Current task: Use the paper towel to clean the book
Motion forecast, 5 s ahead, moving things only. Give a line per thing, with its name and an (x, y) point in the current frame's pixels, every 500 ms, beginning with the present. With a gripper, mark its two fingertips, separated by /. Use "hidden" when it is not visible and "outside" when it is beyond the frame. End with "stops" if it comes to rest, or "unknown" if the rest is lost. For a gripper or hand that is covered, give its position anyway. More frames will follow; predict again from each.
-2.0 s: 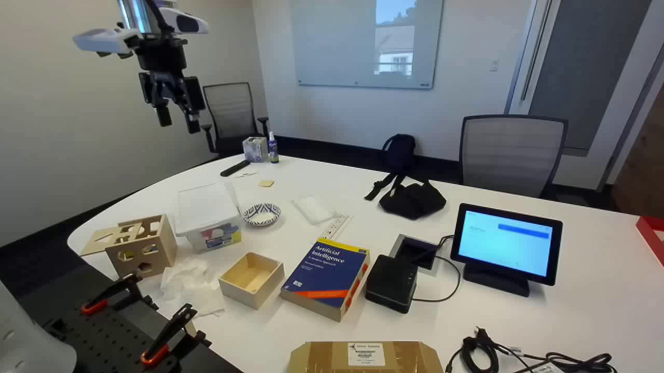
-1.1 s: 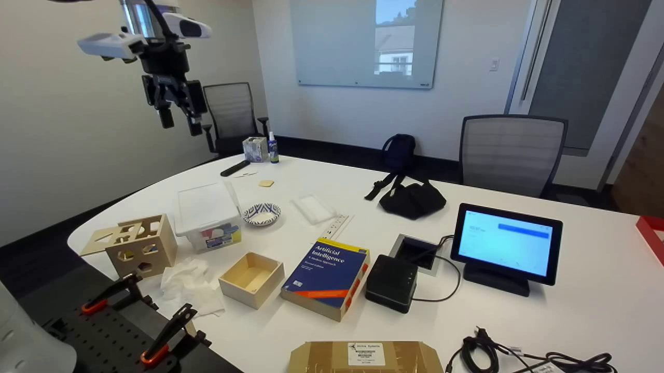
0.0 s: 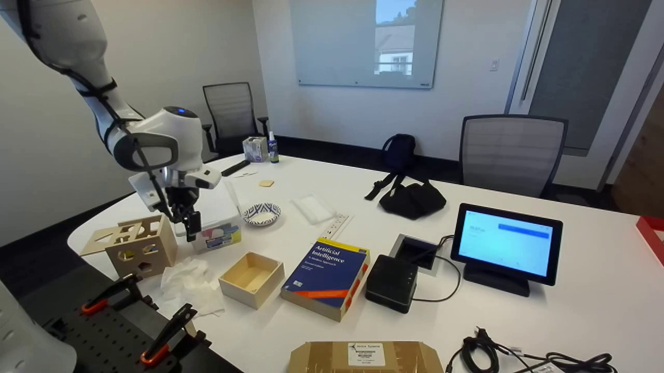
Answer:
white paper towel: (192, 290) (192, 290) (192, 290) (192, 290) (193, 289) (196, 279) (219, 248) (273, 199) (312, 180) (331, 203) (342, 234)
gripper: (193, 239)/(179, 223) (185, 261)/(181, 241) (196, 273)/(194, 252) (201, 279)/(201, 263) (203, 276)/(203, 272) (213, 263)/(213, 262) (227, 224)/(227, 223) (274, 171)/(274, 171) (315, 149)/(315, 148) (331, 174)/(330, 174) (352, 223)/(352, 223)

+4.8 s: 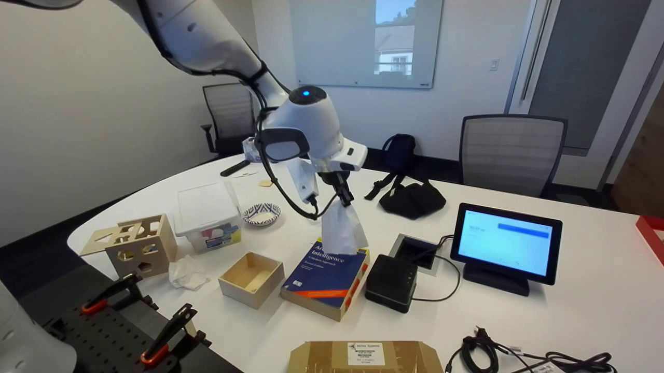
white paper towel: (342, 228) (341, 243) (339, 259) (338, 260) (337, 259) (344, 267) (340, 272) (328, 271) (321, 270) (330, 275) (328, 281)
gripper: (348, 206)/(347, 206) (352, 235)/(351, 234) (337, 242)/(337, 241) (321, 250)/(321, 249) (330, 243)/(330, 243) (353, 252)/(353, 252) (349, 260)/(349, 259) (325, 257)/(325, 257) (321, 254)/(321, 254) (342, 261)/(342, 261) (349, 274)/(349, 274)

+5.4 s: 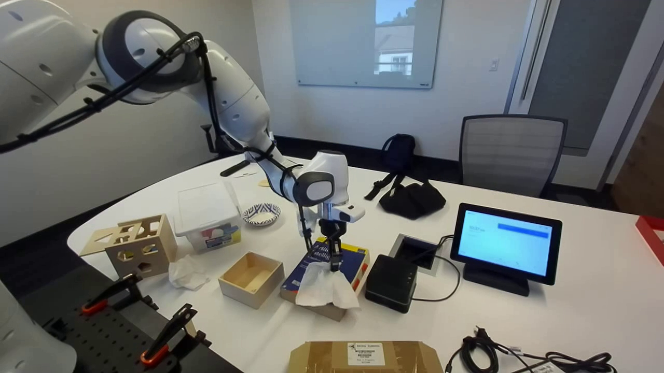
white paper towel: (327, 286) (321, 285) (316, 285) (314, 299) (310, 301) (303, 292) (296, 287) (287, 269) (251, 267) (213, 270) (193, 275)
gripper: (336, 270)/(336, 270) (314, 263)/(314, 263) (324, 265)/(324, 265) (337, 284)/(337, 283) (327, 283)/(327, 283) (308, 273)/(308, 272) (295, 267)/(295, 267) (283, 248)/(282, 248) (242, 246)/(242, 246) (203, 253)/(202, 252) (188, 251)/(188, 250)

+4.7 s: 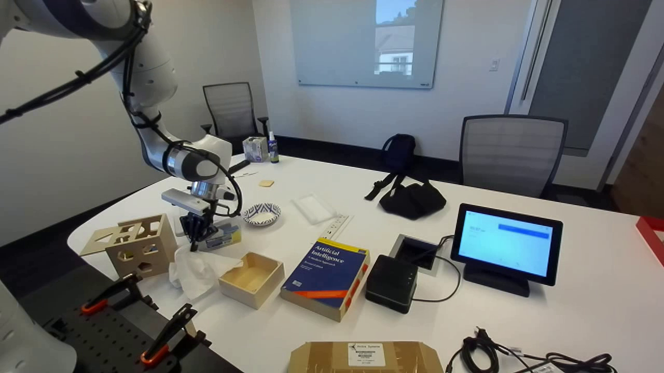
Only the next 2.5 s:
gripper: (194, 250)/(194, 250) (186, 253)/(185, 252) (187, 251)/(187, 251) (196, 251)/(181, 244) (205, 245)/(182, 233) (211, 219)/(191, 208)

